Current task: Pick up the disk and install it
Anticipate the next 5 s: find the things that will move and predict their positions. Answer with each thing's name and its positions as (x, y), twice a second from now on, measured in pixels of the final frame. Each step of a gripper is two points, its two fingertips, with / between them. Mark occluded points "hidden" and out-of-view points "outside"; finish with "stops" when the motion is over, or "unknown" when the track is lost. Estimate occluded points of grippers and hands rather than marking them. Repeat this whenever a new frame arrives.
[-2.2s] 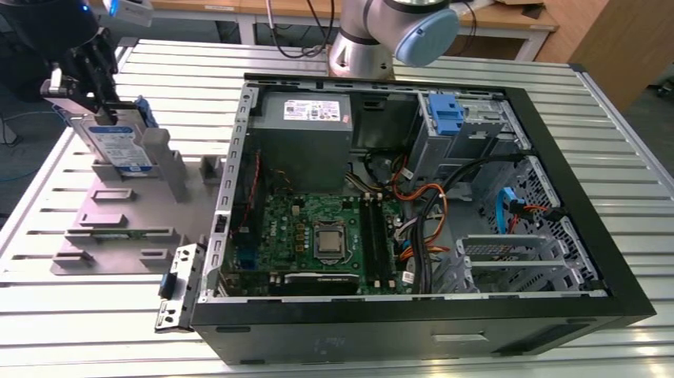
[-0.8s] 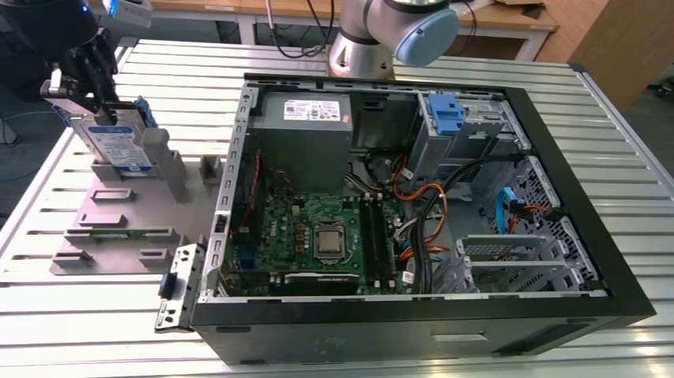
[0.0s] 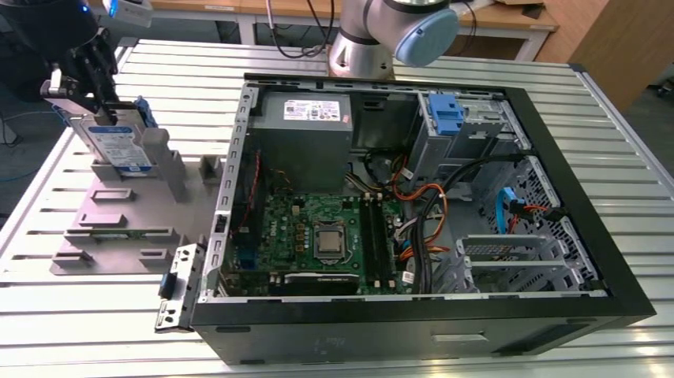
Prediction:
hard disk in blue caddy: (119, 142) (118, 140) (116, 137) (115, 136) (114, 135) (114, 135) (114, 135) (114, 135) (111, 131) (106, 123) (102, 116)
black robot gripper: (106, 125)/(111, 114) (105, 123)/(109, 113) (103, 120)/(107, 110) (102, 119)/(107, 109) (102, 119)/(106, 108) (101, 119)/(105, 108) (101, 119)/(105, 108) (101, 119)/(105, 108) (98, 114)/(102, 103) (93, 105)/(97, 94) (87, 96)/(92, 86)

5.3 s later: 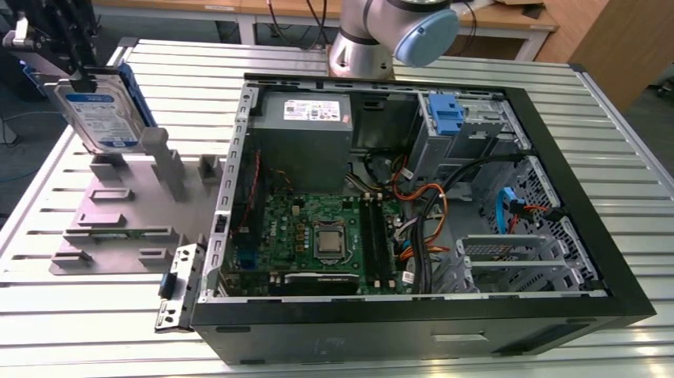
black robot gripper: (84, 91)/(90, 81) (84, 91)/(90, 81) (84, 91)/(90, 81) (84, 91)/(90, 81) (84, 91)/(90, 81) (84, 91)/(89, 81) (83, 90)/(89, 80) (81, 85)/(86, 75) (78, 80)/(83, 69) stops

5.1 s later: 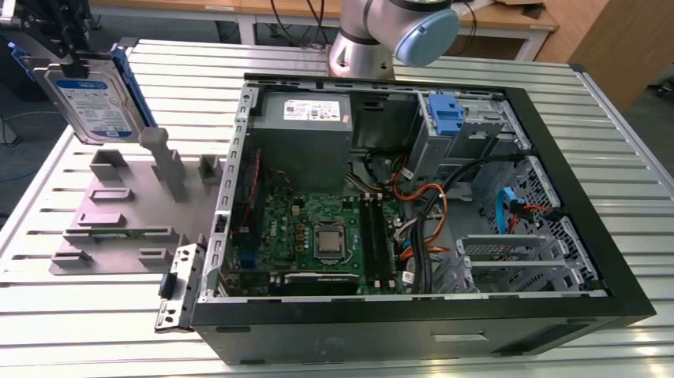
hard disk in blue caddy: (94, 99) (93, 97) (91, 95) (90, 91) (88, 87) (86, 83) (85, 82) (85, 82) (83, 78) (81, 72) (78, 67)
black robot gripper: (76, 77)/(81, 66) (74, 75)/(80, 64) (72, 71)/(77, 61) (69, 67)/(75, 57) (66, 62)/(72, 51) (63, 57)/(69, 46) (62, 55)/(67, 44) (62, 55)/(67, 44) (59, 50)/(65, 39) (56, 42)/(61, 32) (52, 37)/(57, 26)

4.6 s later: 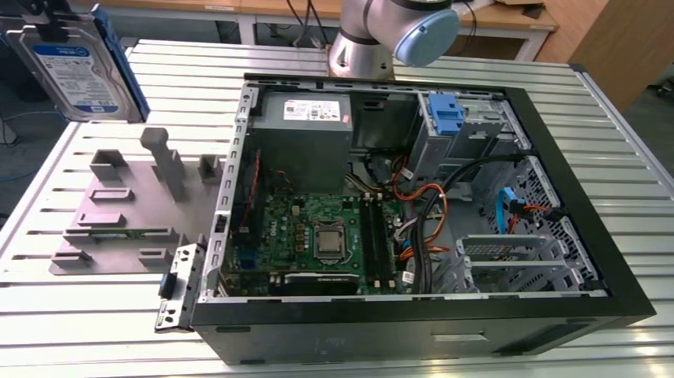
hard disk in blue caddy: (80, 71) (77, 66) (76, 62) (74, 56) (71, 51) (69, 47) (68, 44) stops
black robot gripper: (55, 41)/(60, 30) (51, 36)/(57, 25) (48, 30)/(53, 20) (45, 24)/(50, 14) (41, 17)/(46, 7) (38, 13)/(43, 4) (36, 9)/(41, 2) (34, 5)/(39, 1) stops

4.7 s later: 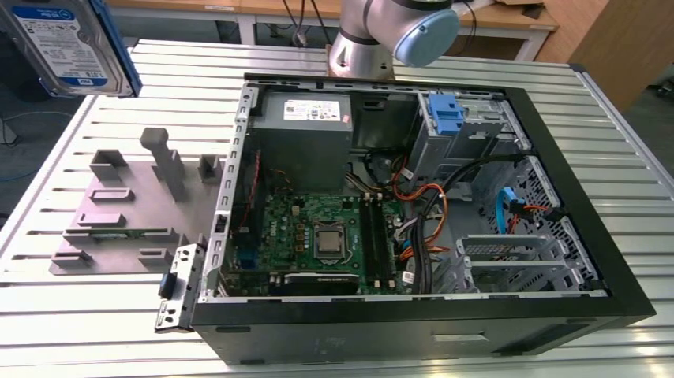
hard disk in blue caddy: (67, 40) (67, 39) (67, 39) (70, 39) (73, 39) (75, 40) (78, 40) (83, 40) (87, 41) (92, 41) (98, 41)
black robot gripper: (35, 3)/(40, 0) (35, 2)/(40, 0) (36, 2)/(41, 0) (39, 2)/(45, 0) (43, 2)/(48, 0) (46, 2)/(51, 0) (49, 2)/(55, 0) (55, 2)/(60, 0) (61, 3)/(66, 0) (66, 3)/(72, 0) (74, 4)/(79, 0)

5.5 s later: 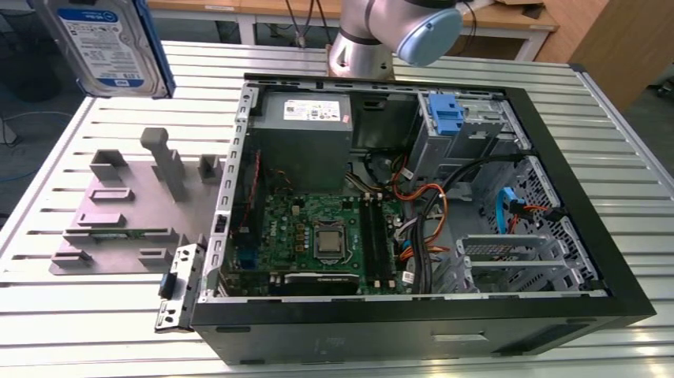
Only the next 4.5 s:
hard disk in blue caddy: (105, 42) (115, 43) (124, 43) (132, 43) (137, 43) (140, 44) (141, 43) (140, 40) stops
black robot gripper: (82, 4)/(87, 0) (93, 5)/(97, 0) (104, 6)/(108, 0) (113, 6)/(118, 0) (120, 6)/(124, 0) (123, 7)/(127, 0) (123, 6)/(128, 0) (122, 3)/(126, 0) outside outside

